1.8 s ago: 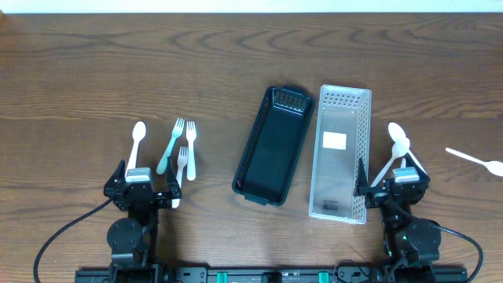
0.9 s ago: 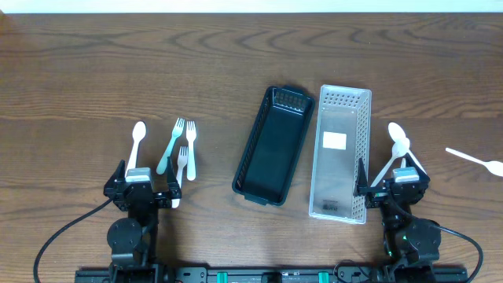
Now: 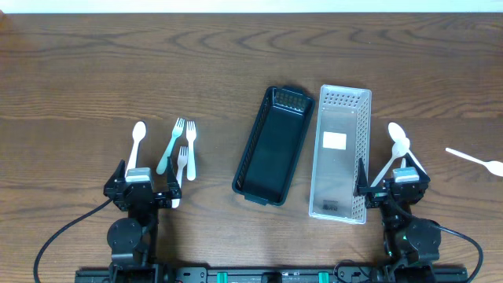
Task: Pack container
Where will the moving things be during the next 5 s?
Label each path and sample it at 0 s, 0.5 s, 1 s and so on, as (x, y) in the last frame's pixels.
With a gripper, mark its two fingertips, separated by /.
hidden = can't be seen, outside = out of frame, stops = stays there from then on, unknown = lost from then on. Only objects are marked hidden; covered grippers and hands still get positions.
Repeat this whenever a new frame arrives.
black plastic basket: (273, 145) (273, 145) (273, 145) (273, 145) (273, 145) (271, 145) (267, 144) (264, 144) (262, 143) stops
clear perforated basket: (341, 154) (341, 154) (341, 154) (341, 154) (341, 154) (333, 152) (324, 150) (320, 149) (318, 148) (316, 147) (312, 147)
robot's left gripper: (125, 161)/(168, 160) (130, 172)/(171, 168) (124, 163)/(168, 157) (130, 170)/(172, 164) stops
robot's right gripper: (361, 160)/(405, 155) (357, 165)/(398, 159) (364, 151)/(408, 150) (392, 145)/(414, 151) (382, 148)/(388, 150) (363, 140)/(369, 142) (351, 126)/(358, 128) (345, 115)/(355, 116) (352, 114)/(363, 115) (339, 115)/(350, 116) (337, 118)/(356, 119)

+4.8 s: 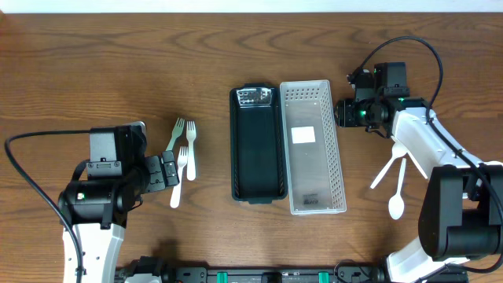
white plastic spoon: (392, 161) (392, 161) (392, 161) (392, 161) (392, 161) (390, 160) (387, 158) (376, 139) (351, 142) (326, 148) (311, 152)
robot's right gripper: (332, 112)/(346, 112) (385, 122)/(414, 133) (399, 142)/(426, 161) (380, 148)/(405, 165) (375, 150)/(397, 164) (382, 155)/(390, 160) (386, 157)/(386, 157) (375, 139)/(376, 139) (320, 129)/(321, 129) (307, 148)/(322, 145) (365, 99)/(397, 96)

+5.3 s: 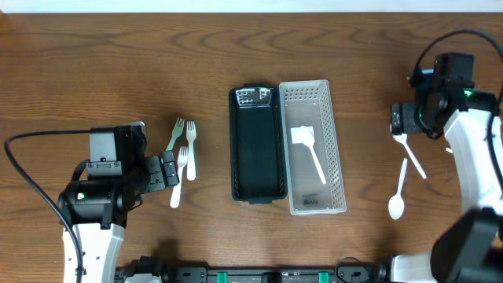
white plastic spoon: (406, 148) (406, 148) (406, 148) (395, 146) (396, 143) (391, 132) (362, 98) (307, 140) (299, 147) (295, 152) (295, 152)
robot's right gripper: (395, 122)/(433, 120) (383, 141)/(415, 138) (384, 144)/(405, 142) (391, 144)/(399, 143) (395, 143)/(396, 143) (395, 139)/(396, 139) (350, 91)/(351, 91) (309, 140)/(309, 140) (306, 125)/(344, 128) (408, 134)/(442, 164) (396, 165)/(423, 194)

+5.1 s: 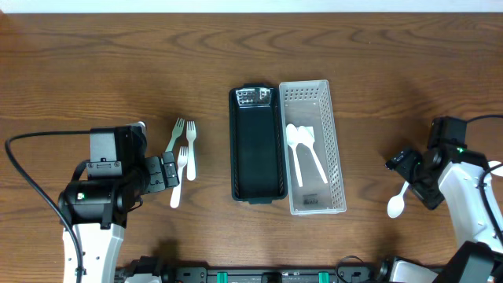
white plastic spoon: (402, 193) (402, 193) (401, 191) (400, 190) (394, 179) (365, 129) (317, 137) (303, 156) stops
robot's right gripper: (395, 167)/(422, 195) (389, 175)/(414, 201) (390, 175)/(414, 199) (399, 183)/(405, 189) (401, 185)/(402, 185) (370, 118)/(371, 118) (315, 133)/(315, 133) (306, 139)/(317, 138) (396, 92)/(412, 101) (489, 115)/outside (493, 129)/(500, 167)

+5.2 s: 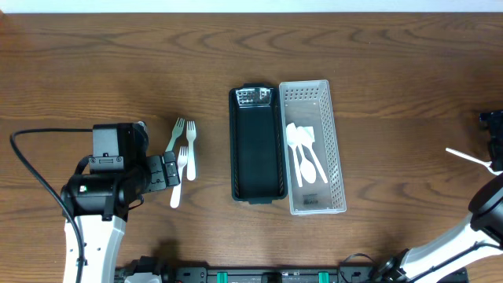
white plastic spoon: (479, 162) (479, 162) (479, 162) (480, 163) (450, 139) (400, 104) (339, 114) (304, 134) stops
robot's left gripper: (132, 172)/(173, 165) (132, 172)/(173, 165) (132, 172)/(173, 165) (132, 172)/(173, 165) (132, 172)/(173, 165) (132, 172)/(173, 166) (132, 173)/(173, 166) (132, 174)/(173, 167) (136, 174)/(177, 168) (109, 124)/(154, 121) (106, 127)/(144, 126)
robot's right gripper: (485, 130)/(493, 165) (472, 140)/(480, 173) (479, 151)/(484, 175) (480, 163)/(480, 165) (476, 165)/(476, 165) (402, 101)/(402, 101) (304, 120)/(304, 120) (304, 127)/(310, 127) (344, 116)/(355, 117) (348, 176)/(375, 181) (346, 180)/(373, 185)

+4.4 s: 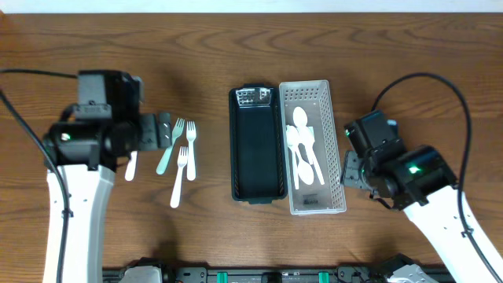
white plastic spoon: (135, 149) (135, 149) (135, 149) (135, 149) (135, 149) (134, 149) (133, 149) (144, 141) (171, 121) (236, 128) (249, 140)
robot's left gripper: (121, 129)/(166, 127) (100, 122)/(140, 120) (117, 142)/(153, 142) (114, 146)/(150, 147) (117, 150)/(152, 151) (127, 151)/(141, 151) (132, 151)/(136, 151) (138, 150)/(141, 151) (166, 121)/(169, 122) (242, 129)/(245, 130) (249, 140)/(253, 140)
robot's right gripper: (349, 168)/(376, 173) (346, 180)/(373, 185) (346, 180)/(373, 185) (346, 181)/(373, 186) (347, 182)/(374, 187) (346, 183)/(374, 187) (347, 183)/(374, 187) (348, 178)/(374, 184) (383, 167)/(412, 179) stops

